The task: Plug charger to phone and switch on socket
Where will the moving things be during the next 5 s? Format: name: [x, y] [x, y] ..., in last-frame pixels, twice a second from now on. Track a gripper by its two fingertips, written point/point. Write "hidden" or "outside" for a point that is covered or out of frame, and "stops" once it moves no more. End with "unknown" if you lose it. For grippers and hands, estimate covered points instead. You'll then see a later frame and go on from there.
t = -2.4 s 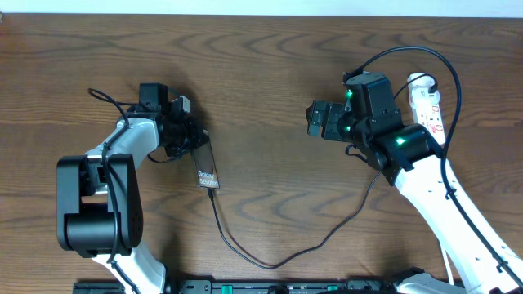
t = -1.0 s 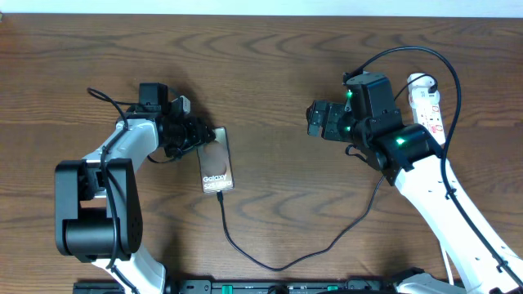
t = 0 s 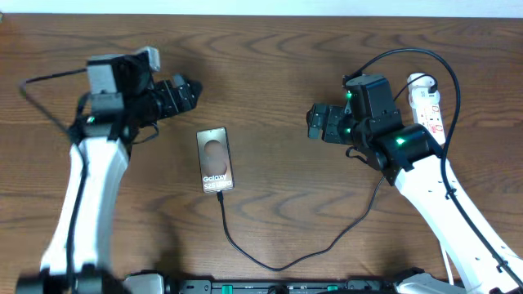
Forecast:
robot's left gripper: [171, 94]/[200, 85] [158, 82]/[193, 78] [159, 83]/[193, 79] stops
robot's right gripper: [309, 116]/[348, 121] [385, 86]/[425, 103] [472, 95]/[500, 118] [423, 104]/[446, 112] [416, 98]/[442, 103] [409, 97]/[434, 105] [410, 100]/[433, 111] [449, 112]/[486, 131] [469, 97]/[517, 118] [473, 97]/[521, 118] [473, 97]/[521, 118]

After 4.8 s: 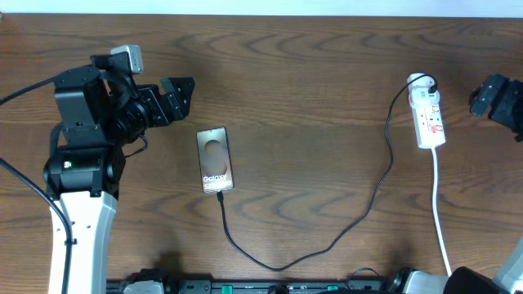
robot's left gripper: [159, 84]/[193, 80] [135, 112]/[175, 107] [130, 147]/[171, 150] [129, 170]/[166, 163] stops
robot's right gripper: [473, 97]/[521, 118] [473, 97]/[521, 118] [473, 97]/[521, 118] [473, 97]/[521, 118] [473, 97]/[521, 118] [473, 97]/[521, 118] [474, 96]/outside [434, 65]/[489, 70] [382, 128]/[429, 123] [373, 168]/[417, 163] [383, 168]/[430, 165]

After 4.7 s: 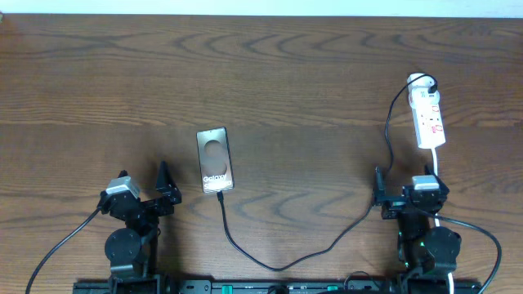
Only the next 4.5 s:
robot's right gripper: [378, 169]/[423, 166] [383, 168]/[430, 165] [383, 168]/[431, 165] [394, 164]/[440, 170] stops

